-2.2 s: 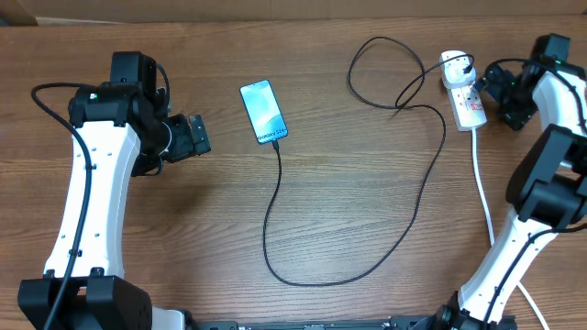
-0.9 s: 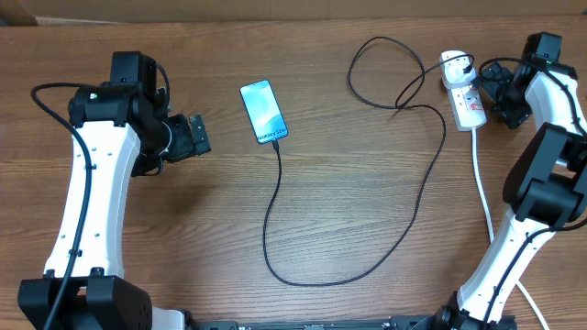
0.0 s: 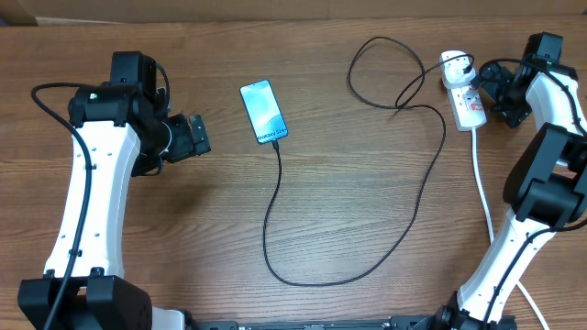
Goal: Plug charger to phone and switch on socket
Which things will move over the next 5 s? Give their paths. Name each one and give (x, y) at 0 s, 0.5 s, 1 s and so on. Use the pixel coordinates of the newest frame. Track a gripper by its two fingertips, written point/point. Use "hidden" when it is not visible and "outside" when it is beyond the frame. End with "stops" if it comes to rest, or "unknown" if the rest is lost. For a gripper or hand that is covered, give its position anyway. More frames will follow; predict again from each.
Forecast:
robot's right gripper: (474, 86)/(501, 114) (473, 87)/(500, 115) (473, 88)/(500, 116) (472, 89)/(500, 116) (470, 92)/(498, 118) (471, 99)/(498, 128) (523, 60)/(553, 98) (491, 96)/(521, 132) (449, 154)/(490, 173) (400, 230)/(439, 221) (394, 237)/(430, 224)

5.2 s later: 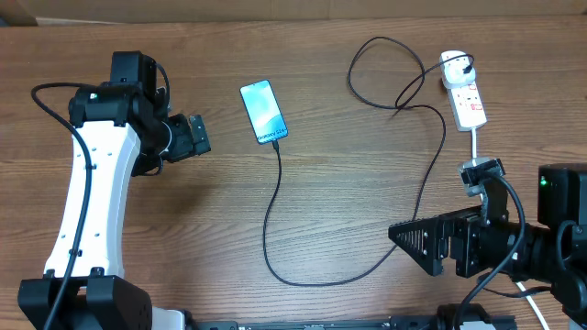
robot's right gripper: (395, 236)/(433, 223) (398, 224)/(438, 196) (396, 237)/(438, 197) (385, 223)/(427, 183) (378, 218)/(419, 181) (385, 214)/(430, 182) (386, 206)/(432, 177) (394, 197)/(442, 175) (403, 193)/(451, 179) (409, 190)/(458, 180) (414, 187)/(462, 181)

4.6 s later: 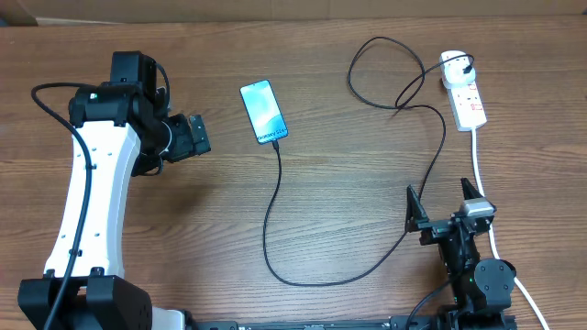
robot's left gripper: (161, 164)/(206, 147) (161, 164)/(206, 147) (161, 164)/(206, 147) (161, 164)/(206, 147) (161, 164)/(206, 147) (161, 164)/(206, 147) (158, 161)/(204, 144) (159, 187)/(205, 173) (157, 205)/(203, 194) (155, 203)/(202, 195) (162, 190)/(208, 190)

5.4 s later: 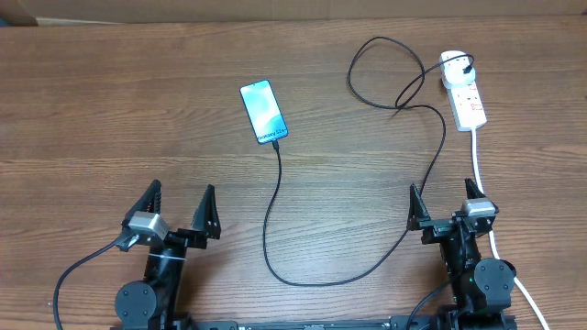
robot's left gripper: (160, 181)/(208, 186) (142, 188)/(188, 181) (148, 197)/(194, 190) (150, 196)/(199, 192) stops

